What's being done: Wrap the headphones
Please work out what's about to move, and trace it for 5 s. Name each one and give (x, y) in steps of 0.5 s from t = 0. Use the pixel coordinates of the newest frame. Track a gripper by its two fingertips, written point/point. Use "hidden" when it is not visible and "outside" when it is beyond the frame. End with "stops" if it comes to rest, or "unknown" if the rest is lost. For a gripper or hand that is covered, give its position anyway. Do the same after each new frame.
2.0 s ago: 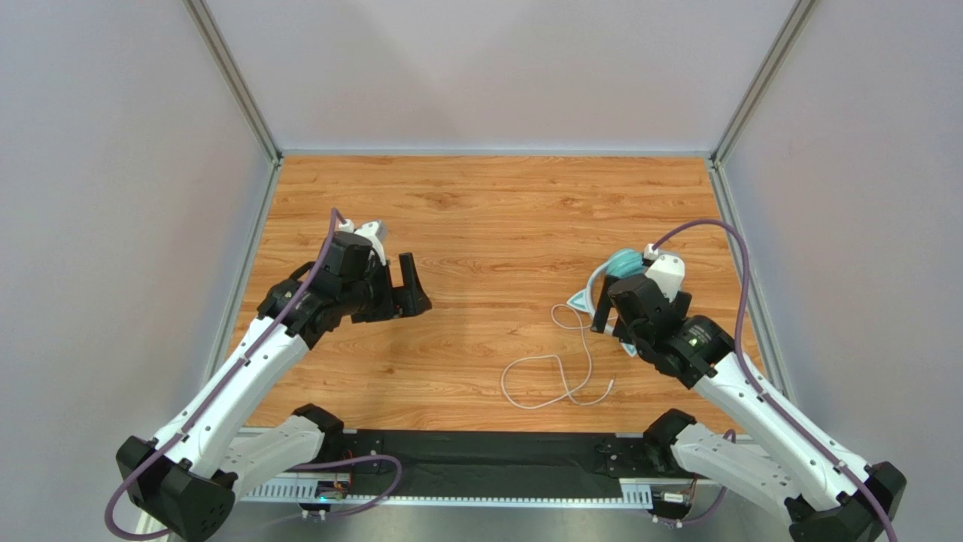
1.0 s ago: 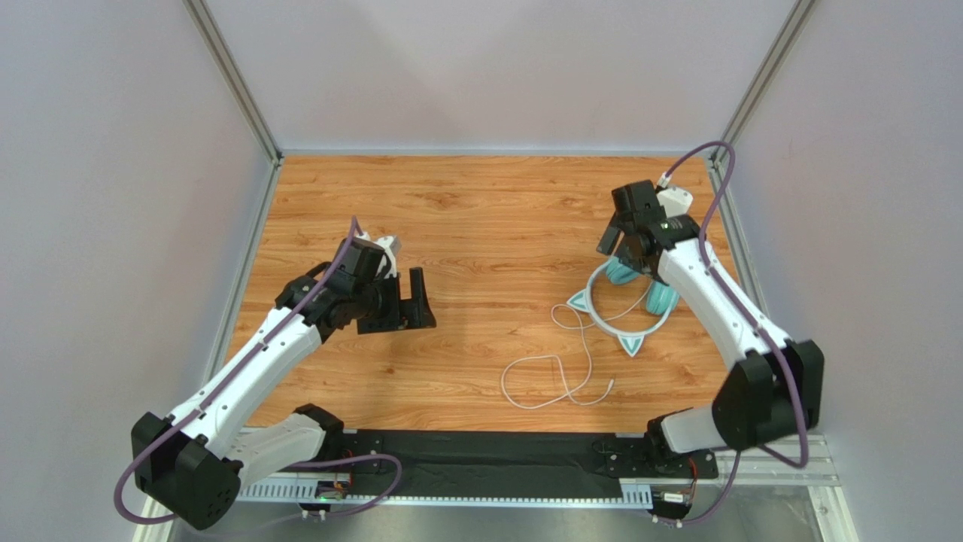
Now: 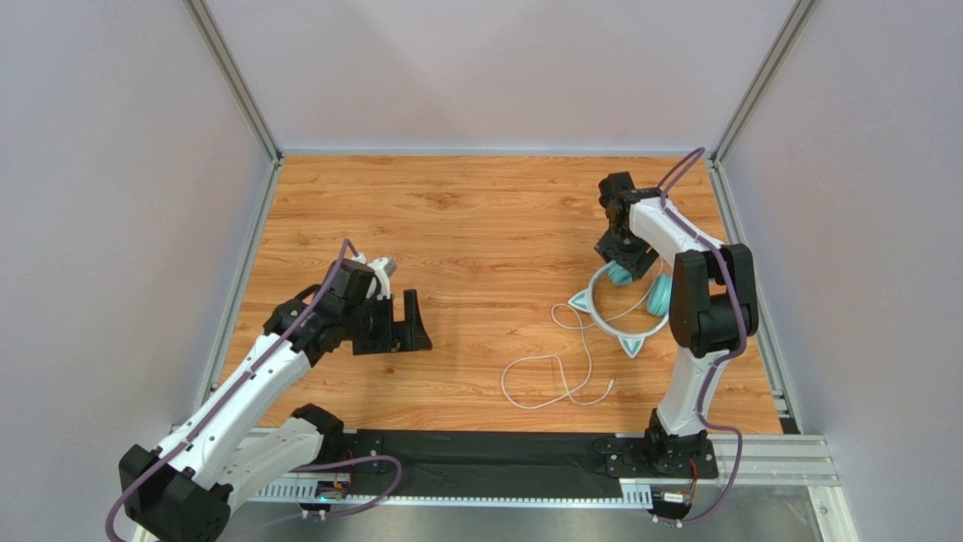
teal cat-ear headphones with cable: (629, 301) (615, 292) (608, 294) (603, 297) (603, 297) (603, 297) (600, 294) (591, 288) (584, 289) (582, 288) (575, 280)
robot's left gripper: (392, 349)/(430, 345) (395, 348)/(433, 344) (403, 323)/(441, 319) (399, 325)/(437, 322) (402, 329)/(439, 325) (404, 335)/(442, 330) stops
robot's right gripper: (613, 262)/(637, 278) (629, 262)/(629, 262) (621, 257)/(622, 258) (578, 221)/(606, 244) (603, 265)/(636, 260) (612, 275)/(646, 261) (612, 281)/(637, 270) (614, 281)/(639, 276) (598, 280)/(636, 281) (598, 280)/(632, 271) (602, 279)/(617, 276)

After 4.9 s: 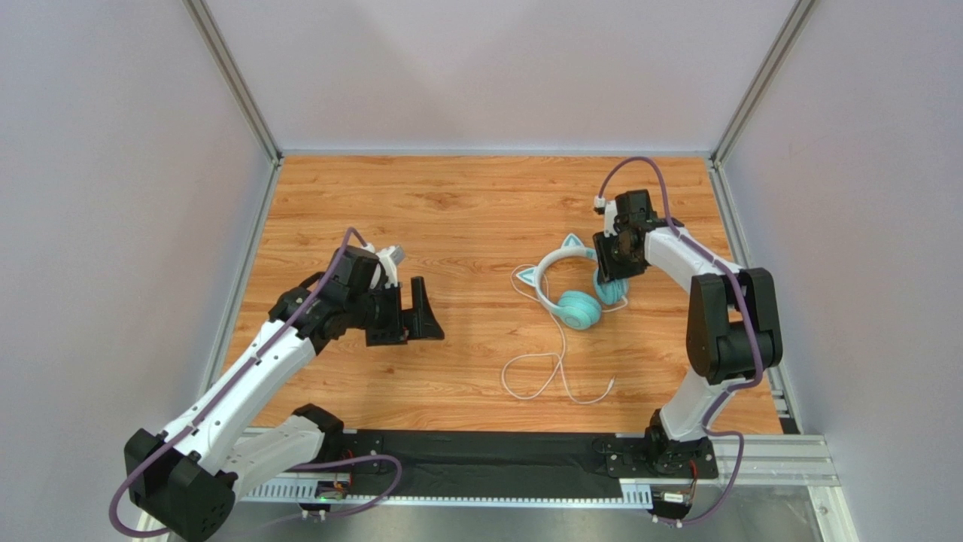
teal cat-ear headphones with cable: (576, 283) (559, 263) (519, 264) (504, 284) (503, 297) (506, 297) (508, 297) (504, 299) (472, 221) (465, 189) (468, 194)
robot's left gripper: (407, 340)/(443, 335) (416, 288)/(458, 288) (434, 265)/(475, 275) (441, 256)/(476, 271) (448, 262)/(473, 274) (458, 272)/(472, 281) (463, 271)/(477, 279) (470, 275)/(470, 275) (442, 223)/(442, 223) (396, 177)/(396, 177) (415, 189)/(416, 189)
robot's right gripper: (604, 280)/(616, 277) (590, 255)/(606, 251) (545, 252)/(562, 246) (534, 274)/(550, 268) (534, 285)/(550, 277) (536, 283)/(552, 276) (539, 284)/(556, 276) (537, 287)/(562, 275) (581, 254)/(629, 235) (550, 297)/(588, 269) (528, 303)/(561, 271)

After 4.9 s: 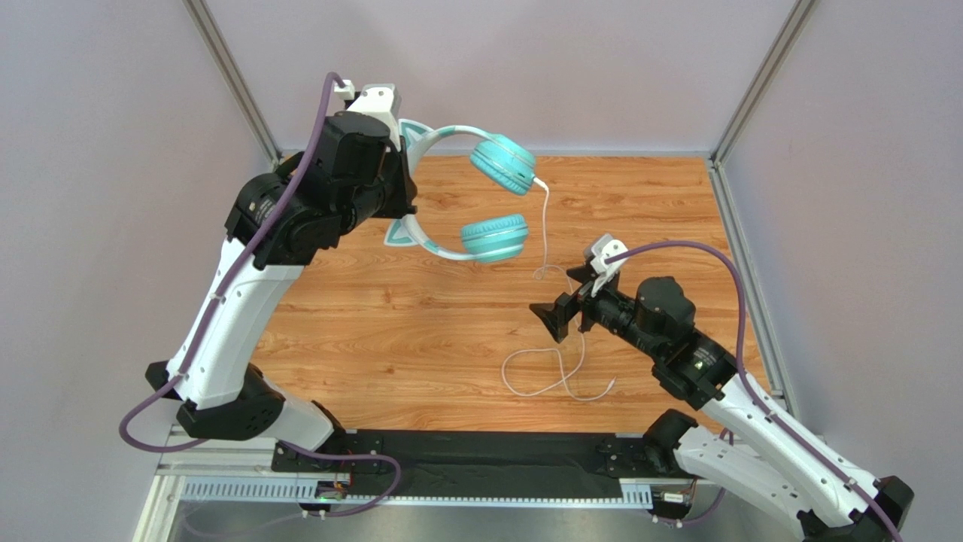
teal cat-ear headphones with cable: (468, 194) (470, 195) (470, 197) (480, 191) (489, 177) (486, 157) (444, 143) (414, 143) (398, 155) (429, 185) (446, 219)
robot's left gripper: (413, 188)/(414, 188) (419, 190)/(419, 190) (420, 198)/(421, 198) (452, 215)/(452, 215) (456, 200)/(457, 200) (456, 185)/(457, 185) (419, 176)/(420, 176) (390, 174)/(391, 173) (349, 179)/(350, 179) (367, 191)/(367, 191) (399, 221)/(399, 221)
robot's right gripper: (530, 305)/(563, 273) (519, 278)/(554, 253) (521, 245)/(521, 245) (501, 194)/(501, 194) (468, 214)/(470, 213) (439, 236)/(451, 229) (438, 252)/(438, 252) (430, 311)/(430, 311) (454, 322)/(454, 322) (490, 272)/(490, 272) (518, 213)/(518, 213)

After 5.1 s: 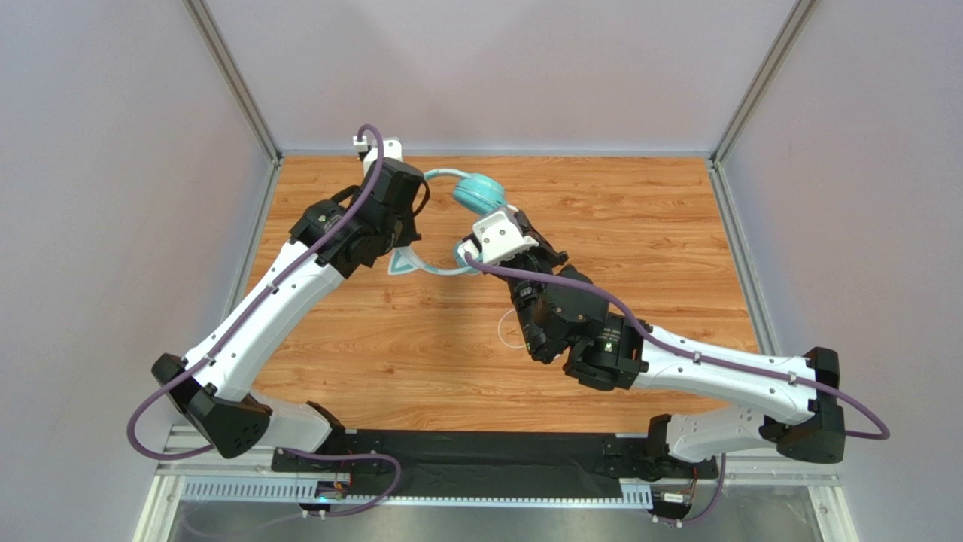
teal cat-ear headphones with cable: (448, 224) (469, 245) (482, 266) (487, 286) (482, 282) (478, 280) (473, 275) (461, 294) (456, 296) (453, 272) (454, 246)
robot's left gripper: (402, 226)/(402, 226) (424, 240)/(424, 240) (439, 251)/(439, 251) (446, 261)/(447, 261) (444, 259)/(444, 259) (438, 254)/(439, 254) (435, 246)/(435, 246) (421, 265)/(421, 265) (418, 274)/(419, 274) (410, 244)/(410, 244) (406, 226)/(406, 226)
robot's right gripper: (517, 212)/(517, 212) (518, 196)/(521, 194) (544, 175)/(547, 174) (550, 172)/(552, 172) (523, 214)/(559, 204) (498, 296)/(522, 277) (490, 275)/(490, 275) (521, 203)/(521, 203) (568, 172)/(568, 172) (521, 225)/(521, 225) (479, 261)/(479, 261)

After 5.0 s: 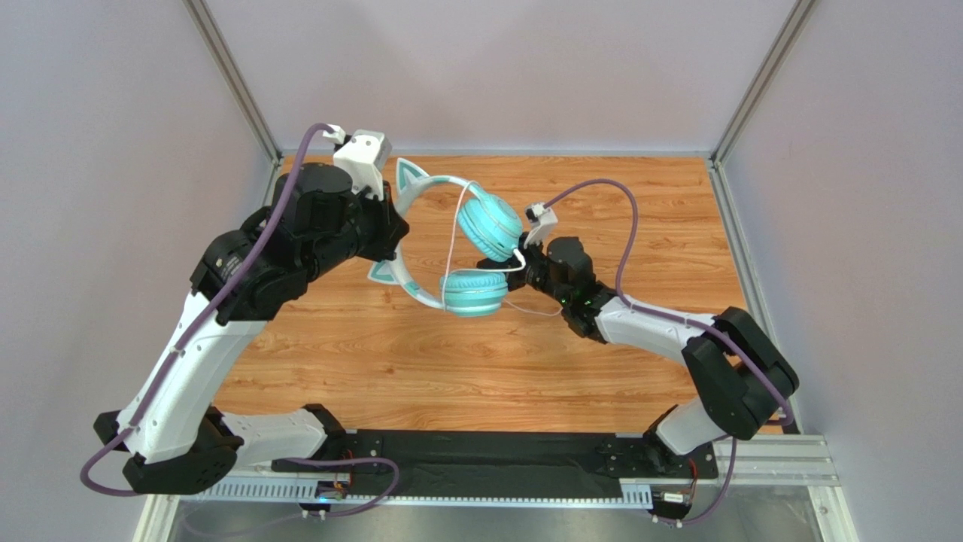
teal cat-ear headphones with cable: (454, 245) (469, 215) (467, 203) (443, 190) (433, 199) (437, 227) (468, 267) (482, 283) (491, 306) (495, 313) (496, 313)
robot's left gripper: (406, 225)/(407, 225) (418, 211)/(419, 211) (417, 209)/(418, 209) (385, 199)/(386, 199) (370, 201)/(371, 201) (380, 228)/(381, 228) (417, 257)/(417, 257) (437, 272)/(437, 272) (448, 288)/(448, 288) (453, 290)/(454, 290) (460, 282)/(460, 282)
robot's right gripper: (477, 263)/(477, 263) (444, 291)/(444, 291) (429, 292)/(429, 292) (446, 324)/(446, 324) (448, 357)/(448, 357) (483, 324)/(483, 324) (523, 271)/(523, 271) (539, 231)/(539, 231) (543, 224)/(543, 224) (547, 239)/(547, 239) (529, 259)/(529, 259)

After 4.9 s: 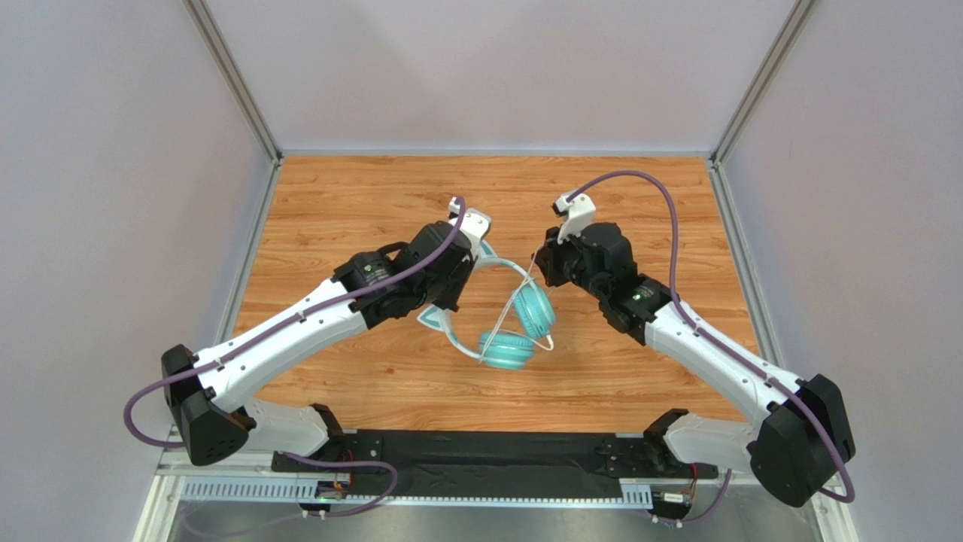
teal cat-ear headphones with cable: (495, 316) (500, 293) (501, 277) (492, 263) (479, 240) (469, 238) (466, 254) (466, 260) (465, 255) (465, 255) (464, 272)
robot's left gripper: (458, 286)/(458, 287) (460, 268)/(460, 268) (457, 249)/(457, 249) (452, 242)/(452, 242) (425, 223)/(425, 223) (413, 235)/(414, 235) (404, 249)/(404, 248) (413, 260)/(413, 260) (417, 259)/(417, 259) (417, 265)/(417, 264) (417, 283)/(418, 283)
robot's right gripper: (533, 255)/(533, 255) (511, 260)/(511, 260) (488, 269)/(488, 269) (477, 274)/(477, 274) (474, 301)/(474, 301) (468, 327)/(468, 327) (463, 323)/(463, 323) (477, 316)/(477, 316) (477, 281)/(477, 281) (483, 274)/(483, 274) (483, 273)/(483, 273)

